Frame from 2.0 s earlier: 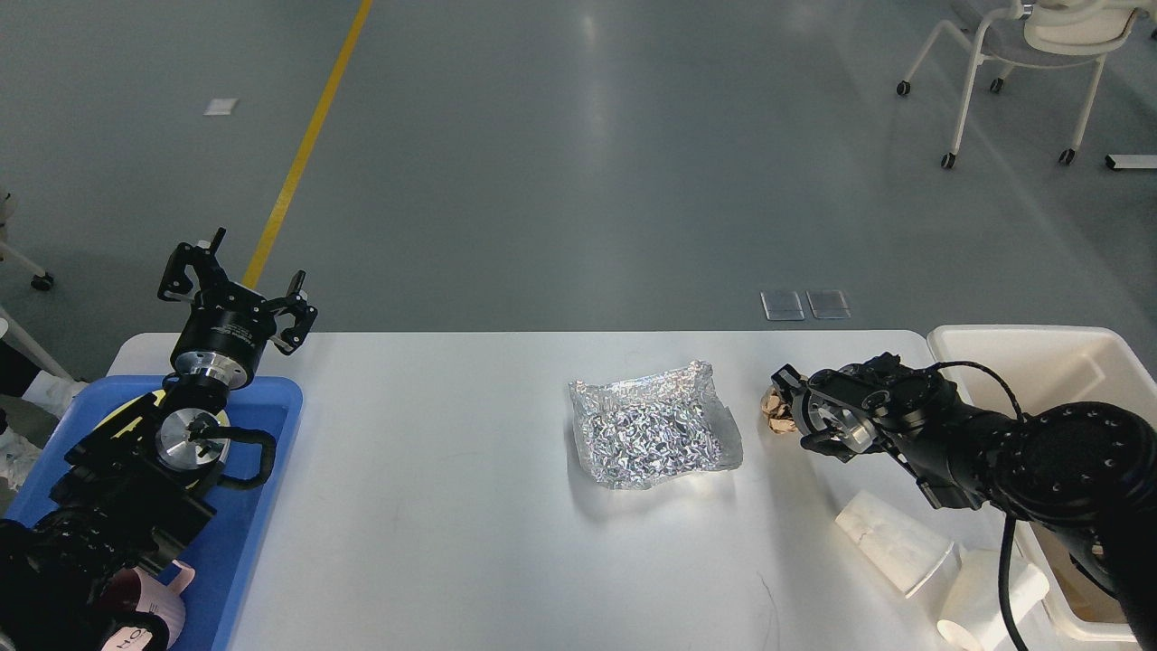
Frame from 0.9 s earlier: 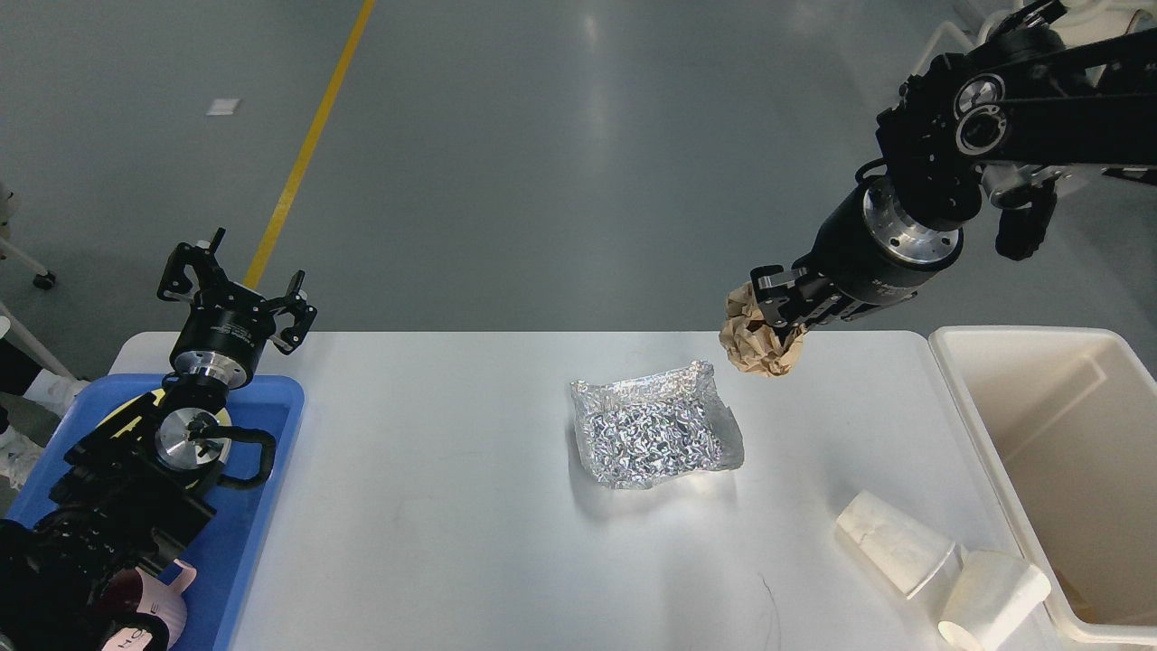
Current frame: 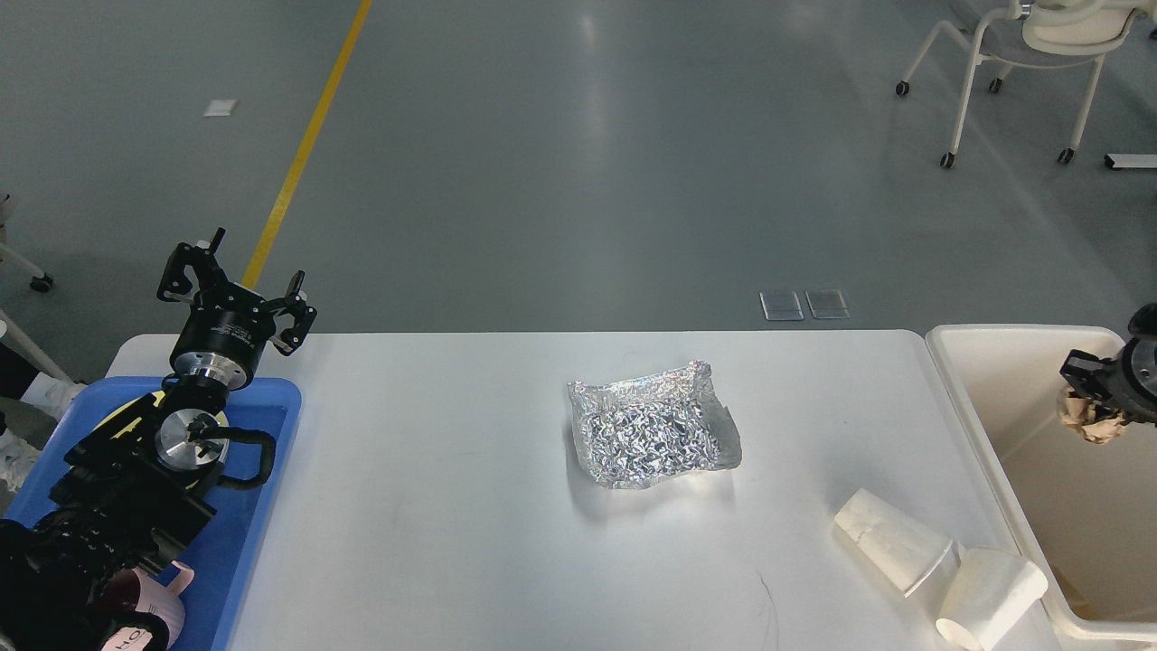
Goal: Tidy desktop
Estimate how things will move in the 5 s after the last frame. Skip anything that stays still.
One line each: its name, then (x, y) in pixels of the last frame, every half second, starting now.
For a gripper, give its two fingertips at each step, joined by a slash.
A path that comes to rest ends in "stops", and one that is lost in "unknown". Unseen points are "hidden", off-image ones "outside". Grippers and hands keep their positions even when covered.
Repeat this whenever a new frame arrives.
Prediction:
robot's right gripper: (1127, 409)/(1127, 409) (1103, 422)/outside (1099, 420)/outside (1023, 305)/(1083, 358) (783, 244)/(869, 259) (733, 324)/(829, 316) (792, 397)/(874, 413) (684, 422)/(755, 439) (676, 424)/(744, 434) stops

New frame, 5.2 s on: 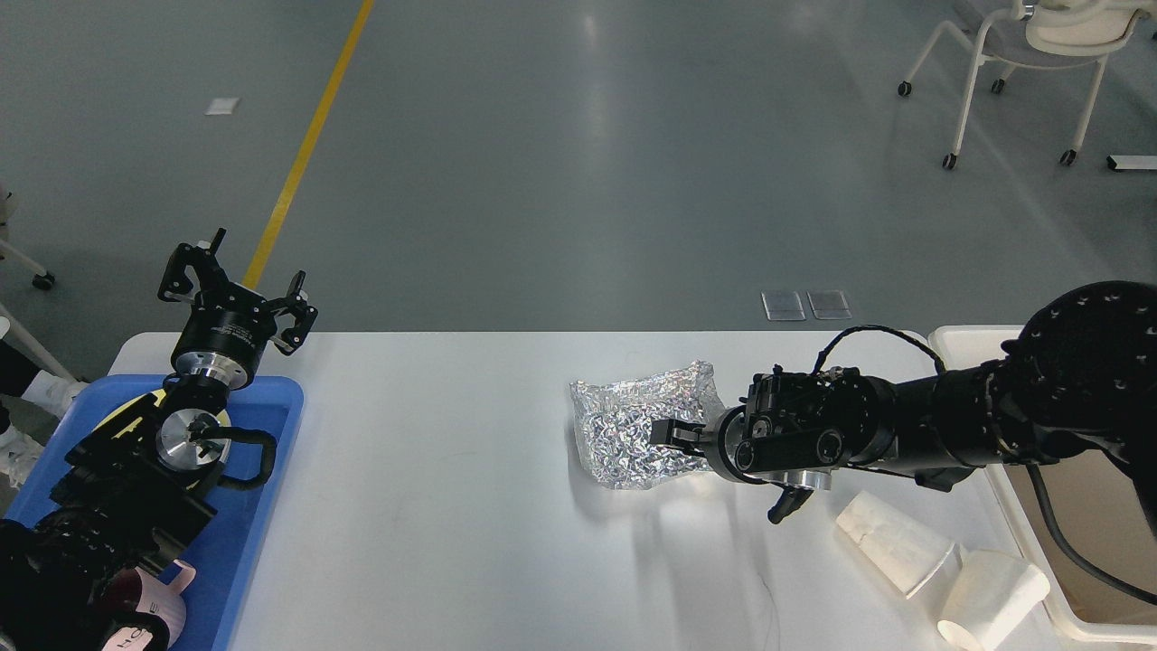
aluminum foil tray: (654, 427) (654, 427) (653, 430) (656, 440) (653, 441) (656, 444) stops
robot's right gripper: (671, 429)/(739, 444) (660, 435)/(727, 451) (669, 451)/(712, 466) (678, 418)/(735, 444) (696, 482)/(760, 524) (697, 482)/(726, 515) (704, 508)/(704, 508) (707, 484)/(707, 484) (701, 444)/(771, 474) (694, 391)/(774, 409) (696, 376)/(781, 385)

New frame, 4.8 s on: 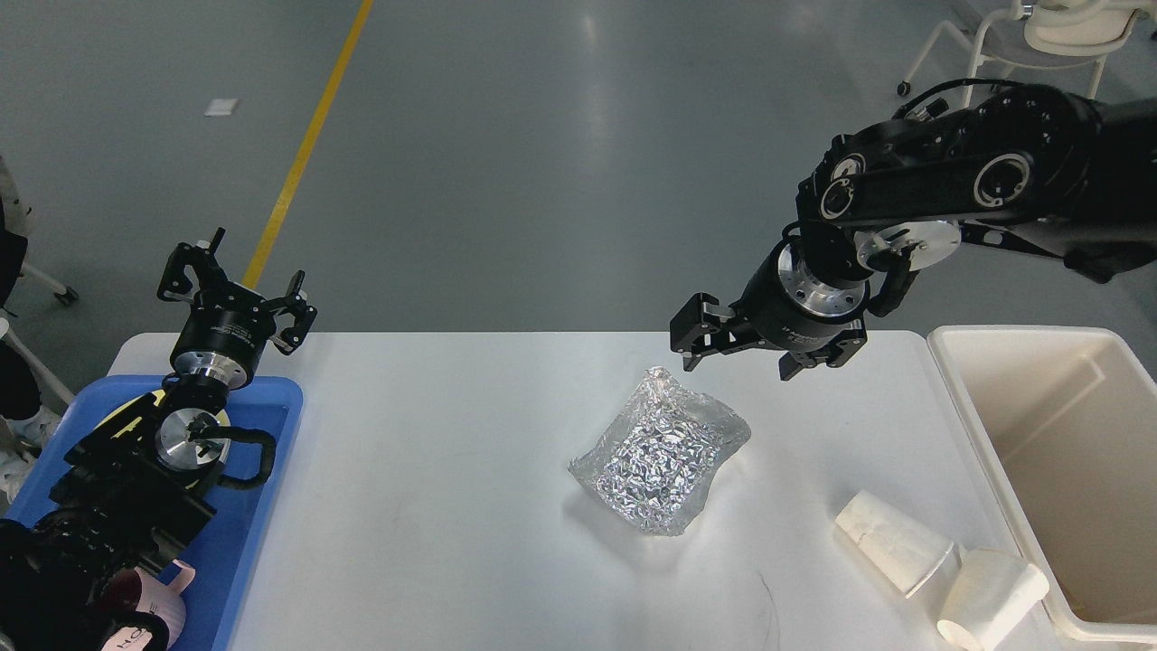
aluminum foil tray: (658, 452) (658, 452) (658, 452) (658, 455) (667, 406) (660, 363) (739, 325) (941, 354) (1066, 385) (1036, 433) (1013, 465)
robot's right gripper: (691, 356)/(778, 365) (709, 432)/(782, 454) (685, 464)/(720, 484) (706, 485)/(706, 485) (710, 461)/(710, 461) (729, 363)/(729, 363) (794, 315)/(794, 315) (1084, 366)/(1084, 366) (1088, 406)/outside (1080, 411)/outside (969, 268)/(1035, 311)

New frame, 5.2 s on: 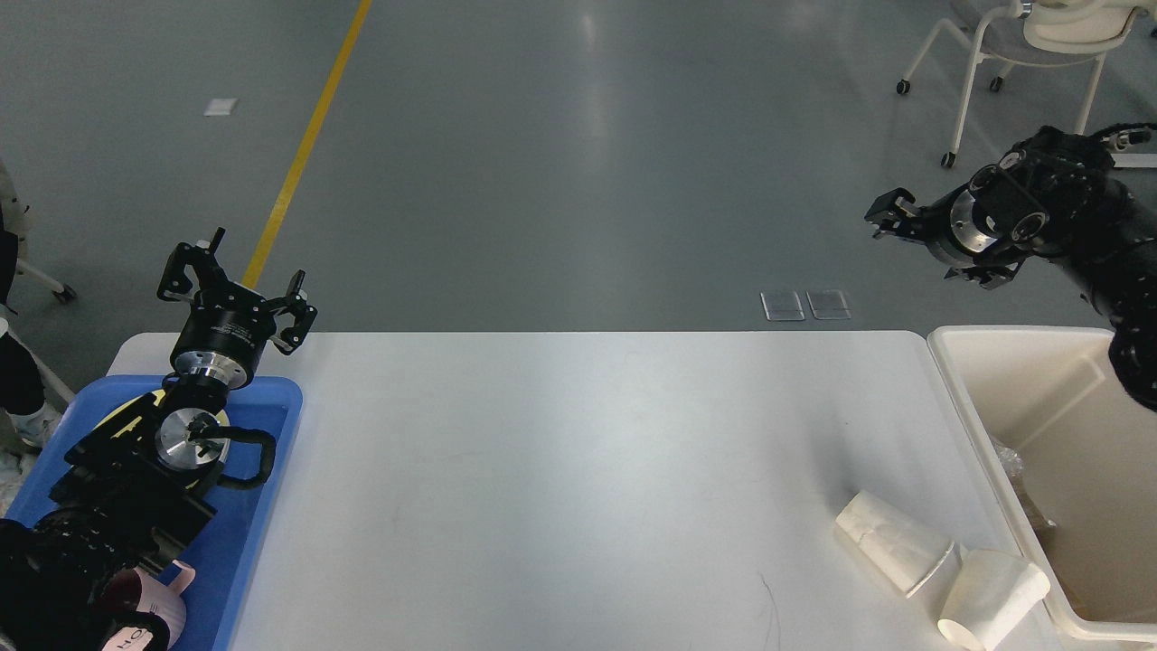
white paper cup: (895, 542) (895, 542) (895, 542) (896, 543) (901, 544) (906, 546) (894, 516) (841, 437) (812, 362) (1057, 418) (1110, 415)
robot's right gripper: (879, 226)/(946, 263) (702, 325)/(791, 337) (801, 415)/(890, 421) (828, 499)/(901, 484) (844, 517)/(912, 495) (890, 519)/(890, 519) (892, 509)/(892, 509) (804, 412)/(804, 412) (790, 340)/(790, 340) (1058, 401)/(1058, 401) (1087, 398)/outside

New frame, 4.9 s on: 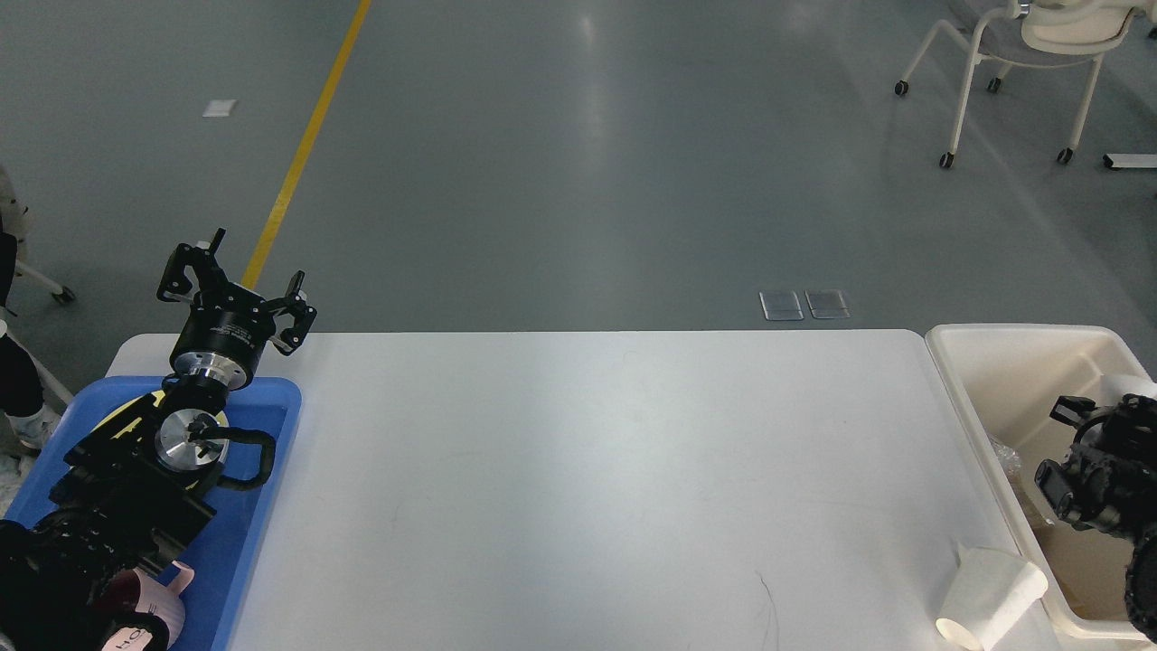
white paper cup: (1117, 409) (1076, 447) (1025, 505) (1025, 505) (1025, 505) hidden (1025, 505) (1025, 505) hidden (1025, 505) (1025, 505)
white paper cup: (991, 599) (991, 599) (991, 599) (991, 599) (991, 599) (991, 599) (991, 599) (987, 588) (975, 555) (943, 486) (938, 403)
robot's right gripper: (1099, 395)/outside (1063, 404)/(1141, 446) (1004, 335)/(1073, 376) (865, 284)/(938, 316) (685, 400)/(779, 404) (883, 498)/(978, 523) (957, 580)/(1047, 628) (954, 603)/(1010, 646) (969, 616)/(969, 616) (914, 490)/(914, 490) (752, 370)/(752, 370)

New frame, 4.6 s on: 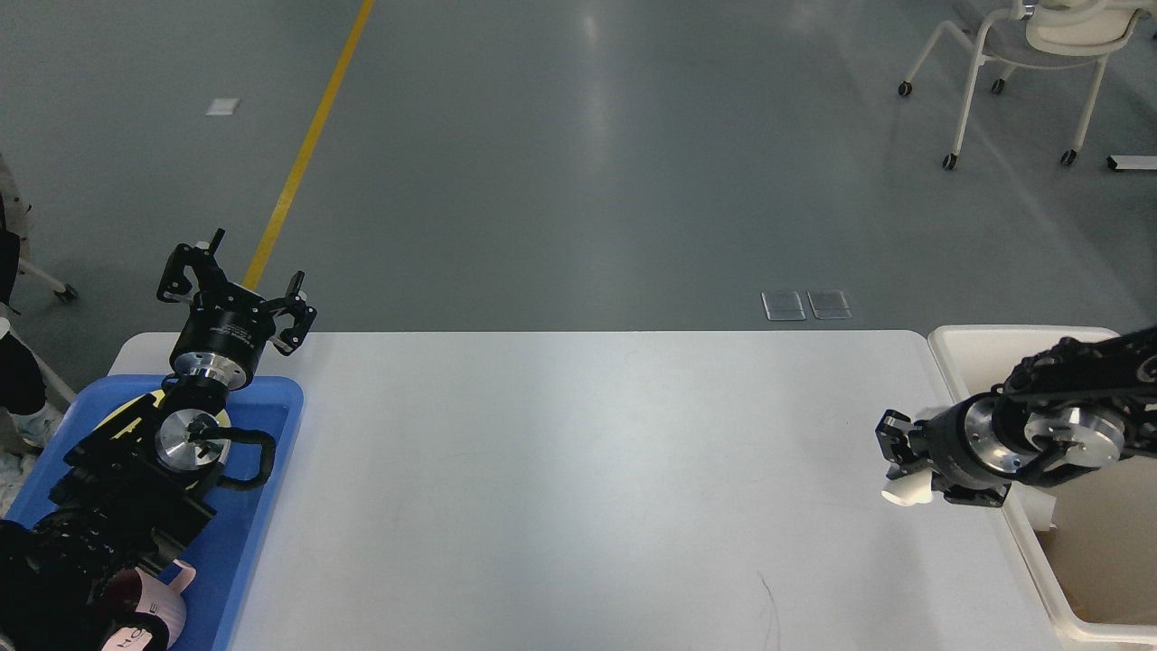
white paper cup: (927, 458) (939, 397) (1009, 366) hidden (1128, 438) hidden hidden (1097, 483) (1098, 484) (1103, 476) (1103, 472)
robot's right gripper: (896, 464)/(896, 464) (746, 369)/(746, 369) (985, 386)/(985, 386) (1122, 391)/outside (1102, 414)/outside (1087, 376)/outside (1075, 386)/(1152, 431) (1045, 432)/(1120, 477) (1045, 435)/(1119, 481) (1051, 435)/(1126, 480) (1064, 429)/(1140, 476)

